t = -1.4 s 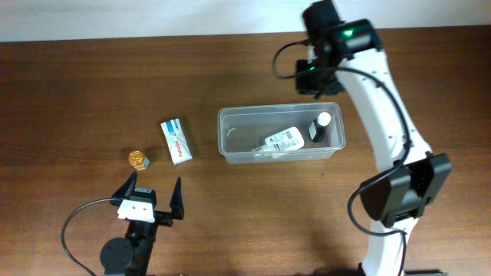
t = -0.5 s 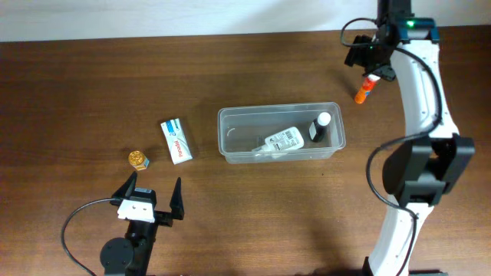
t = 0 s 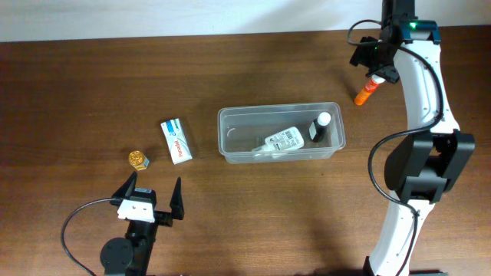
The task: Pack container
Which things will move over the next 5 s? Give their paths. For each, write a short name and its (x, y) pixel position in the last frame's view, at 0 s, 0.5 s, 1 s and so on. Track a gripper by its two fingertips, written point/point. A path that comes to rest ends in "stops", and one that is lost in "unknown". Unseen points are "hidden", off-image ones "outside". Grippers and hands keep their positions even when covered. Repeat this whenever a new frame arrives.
robot's right gripper: (358, 62)/(383, 74) (358, 63)/(383, 75) (356, 63)/(381, 75) (352, 62)/(377, 73) (352, 61)/(376, 72) (351, 60)/(377, 72) (364, 58)/(394, 70) (370, 67)/(400, 77) (358, 70)/(388, 78) (357, 77)/(379, 83) (362, 80)/(373, 83)

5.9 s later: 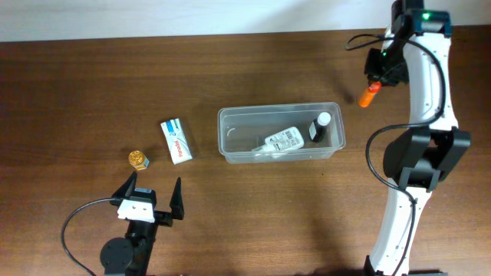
orange tube with white cap: (372, 90) (371, 71) (330, 100) (319, 125) (316, 133) stops
robot's right gripper: (370, 82)/(377, 83) (369, 60)/(375, 62) (328, 94)/(334, 94) (316, 119)/(321, 119) (311, 127)/(317, 127) (310, 129)/(315, 129) (309, 129)/(316, 129) (307, 129)/(317, 128) (306, 127)/(319, 126) (313, 103)/(345, 103) (395, 88)/(434, 109)

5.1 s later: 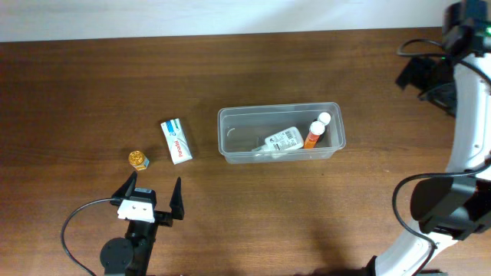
robot's left gripper: (137, 173)/(178, 179) (137, 173)/(177, 179) (139, 165)/(182, 177) (144, 135)/(186, 150) (145, 121)/(183, 123) (149, 134)/(186, 126) (154, 139)/(190, 130) (154, 146)/(188, 135) (158, 153)/(190, 141) (165, 153)/(187, 145) (169, 152)/(185, 146)
robot's right gripper: (406, 88)/(444, 111) (421, 89)/(457, 113) stops

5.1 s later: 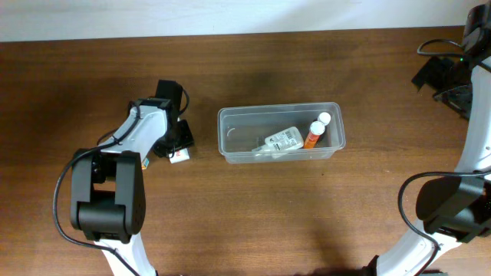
white Panadol box: (175, 140) (178, 105) (230, 106) (271, 115) (271, 121) (255, 130) (247, 133) stops
robot's left gripper: (169, 151)/(185, 145) (163, 109)/(182, 104) (230, 99)/(247, 107) (266, 104)/(280, 117) (270, 110)/(284, 122) (273, 106)/(289, 120) (261, 102)/(289, 124) (207, 76)/(248, 89) (143, 101)/(186, 100) (108, 144)/(150, 133) (123, 162)/(159, 148)

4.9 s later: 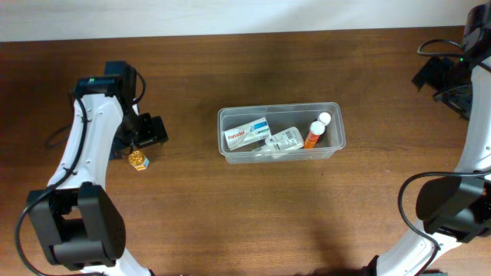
small jar with gold lid: (139, 160) (139, 160) (139, 160) (139, 160) (139, 160) (139, 160) (139, 160) (144, 145) (151, 127) (157, 108) (200, 115)
robot's left gripper: (124, 157)/(160, 144) (117, 168)/(151, 151) (117, 163)/(150, 148) (119, 165)/(152, 151) (121, 166)/(153, 152) (124, 168)/(154, 154) (130, 166)/(148, 158) (132, 167)/(146, 161) (126, 153)/(140, 146) (142, 105)/(158, 101) (209, 105)/(225, 106)

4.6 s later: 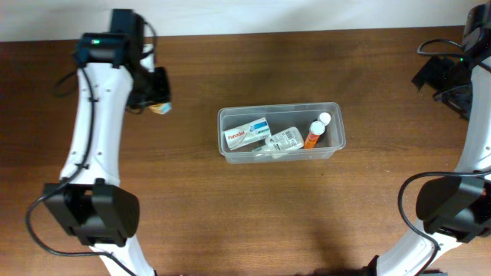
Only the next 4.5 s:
small jar with gold lid: (159, 104) (210, 118) (252, 132) (254, 141) (249, 143) (245, 146) stops
robot's left gripper: (156, 103)/(171, 99) (220, 108)/(236, 110) (251, 127)/(266, 131) (251, 138)/(265, 142) (243, 140)/(257, 144) (238, 139)/(253, 143) (236, 139)/(254, 143) (239, 123)/(259, 127) (234, 111)/(267, 118) (212, 92)/(257, 105)

